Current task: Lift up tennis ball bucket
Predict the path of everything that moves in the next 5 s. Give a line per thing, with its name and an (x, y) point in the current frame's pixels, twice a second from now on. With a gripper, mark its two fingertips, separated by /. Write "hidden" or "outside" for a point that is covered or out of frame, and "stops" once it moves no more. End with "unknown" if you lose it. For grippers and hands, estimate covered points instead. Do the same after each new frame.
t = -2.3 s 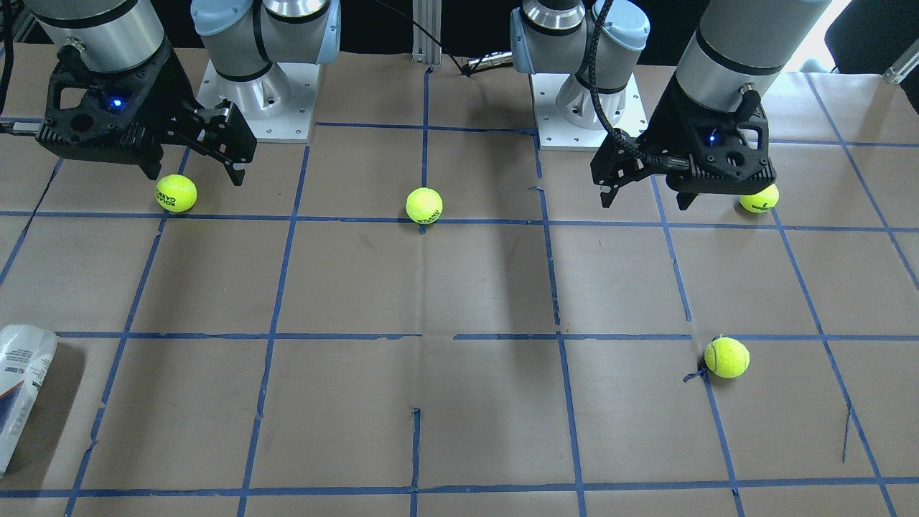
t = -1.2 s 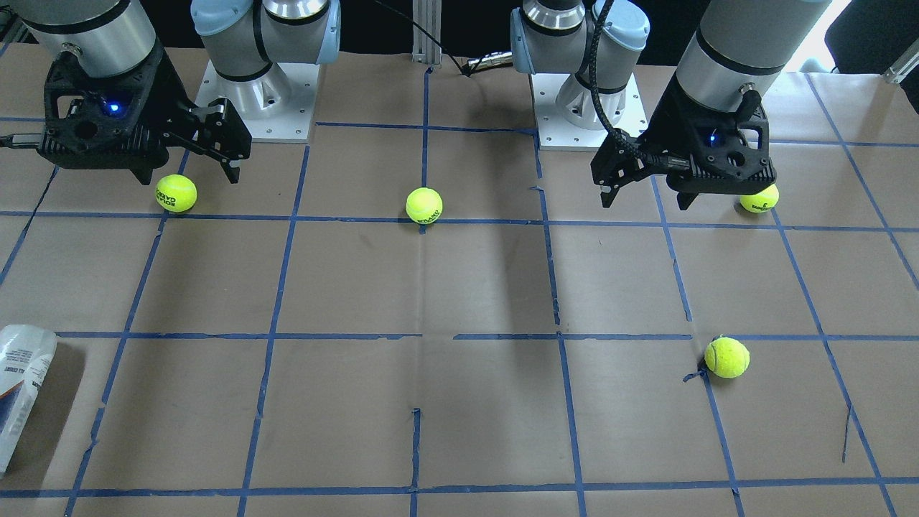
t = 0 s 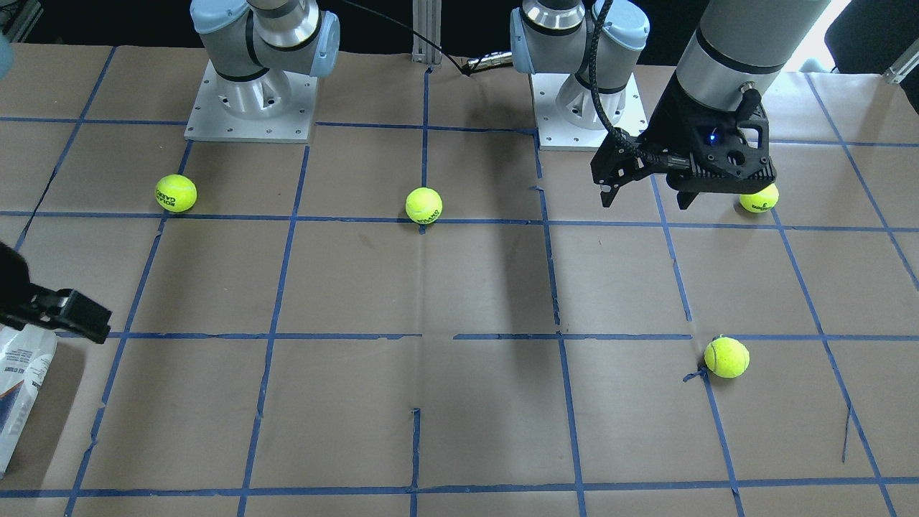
clear tennis ball can with white and blue label: (13, 396) (13, 396) (13, 396) (16, 397) (19, 399) (35, 399) (67, 398) (99, 398) (227, 386) (382, 369) (413, 355)
robot's right gripper: (102, 331)/(27, 318) (18, 393)/outside (38, 425)/outside (29, 427)/outside (26, 423)/outside (29, 425)/outside (28, 419)/outside (74, 409)/(44, 414) (254, 398)/(233, 410) (420, 355)/(411, 372) (486, 325)/(484, 341)

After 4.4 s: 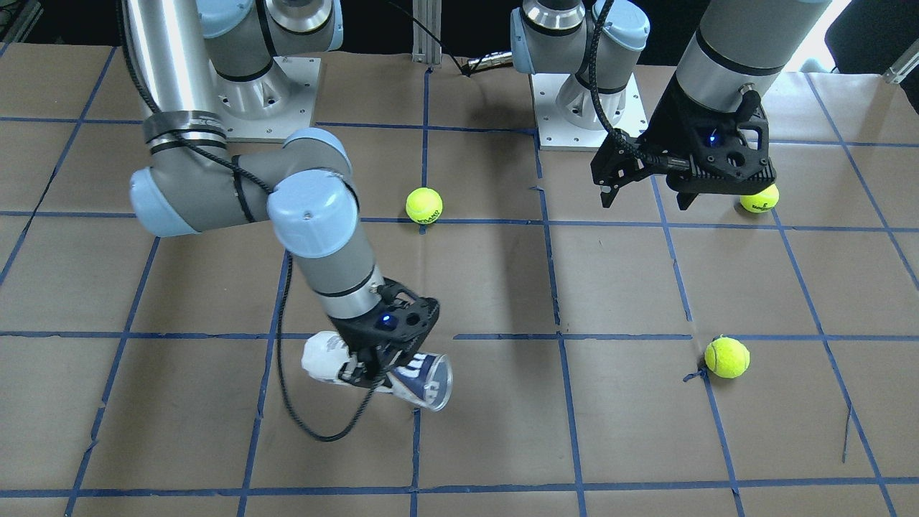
clear tennis ball can with white and blue label: (378, 371) (409, 357) (440, 343) (471, 330) (472, 325) (472, 321) (472, 311) (472, 296) (470, 299) (467, 303) (464, 305)
robot's left gripper: (677, 204)/(607, 203) (677, 204)/(607, 203) (677, 204)/(607, 203) (677, 204)/(607, 203) (677, 205)/(607, 203) (636, 227)/(573, 219) (592, 260)/(538, 245) (577, 309)/(533, 285) (545, 311)/(513, 288) (526, 308)/(499, 288) (512, 304)/(493, 289)
robot's right gripper: (399, 364)/(388, 381) (483, 326)/(481, 342) (493, 314)/(491, 340) (493, 299)/(484, 345) (399, 278)/(366, 327) (262, 234)/(200, 280) (202, 207)/(123, 248) (199, 117)/(114, 141) (203, 124)/(122, 137) (179, 144)/(96, 154) (180, 147)/(97, 157)

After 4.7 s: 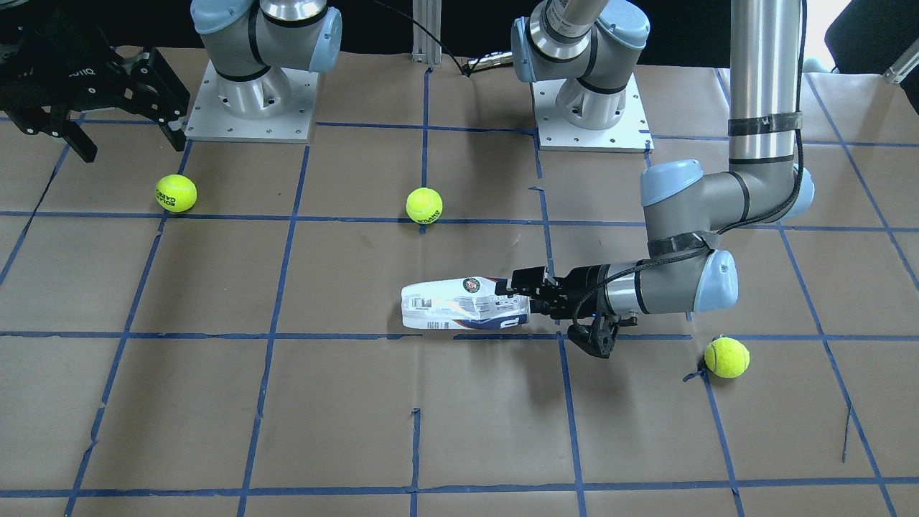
clear tennis ball can with white and blue label: (465, 304) (463, 306) (461, 308) (465, 314) (489, 336) (509, 359) (499, 388) stops
robot's left gripper: (521, 306)/(497, 288) (509, 302)/(499, 294) (504, 301)/(503, 300) (508, 299)/(506, 298) (528, 307)/(525, 306) (510, 330)/(506, 330) (492, 363)/(488, 363) (478, 375)/(475, 374) (473, 381)/(470, 380) (481, 384)/(462, 378) (504, 387)/(441, 367)

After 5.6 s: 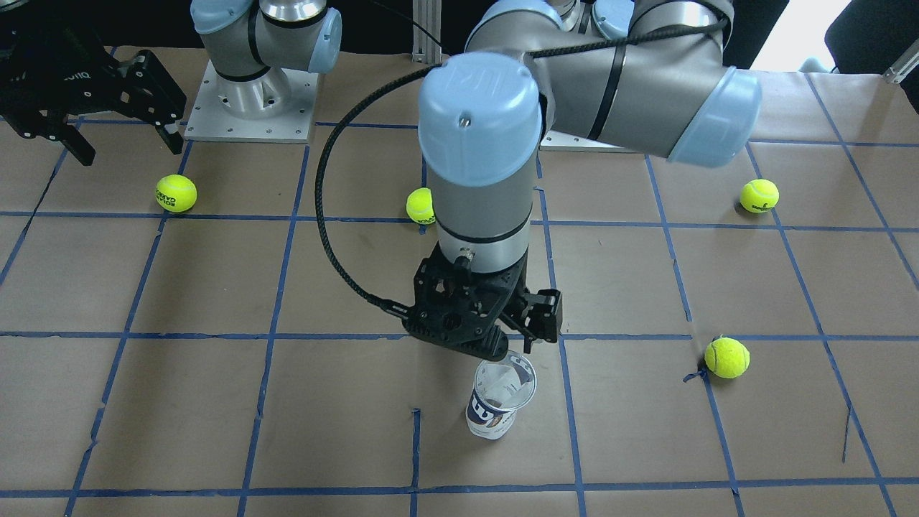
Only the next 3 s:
robot's left gripper: (529, 348)/(456, 328) (609, 300)/(528, 287) (663, 238)/(590, 231) (673, 227)/(603, 222) stops
robot's right gripper: (177, 148)/(95, 158) (177, 148)/(95, 158) (177, 148)/(95, 158) (180, 145)/(98, 154) (216, 144)/(133, 150) (239, 157)/(159, 163) (240, 160)/(161, 166)

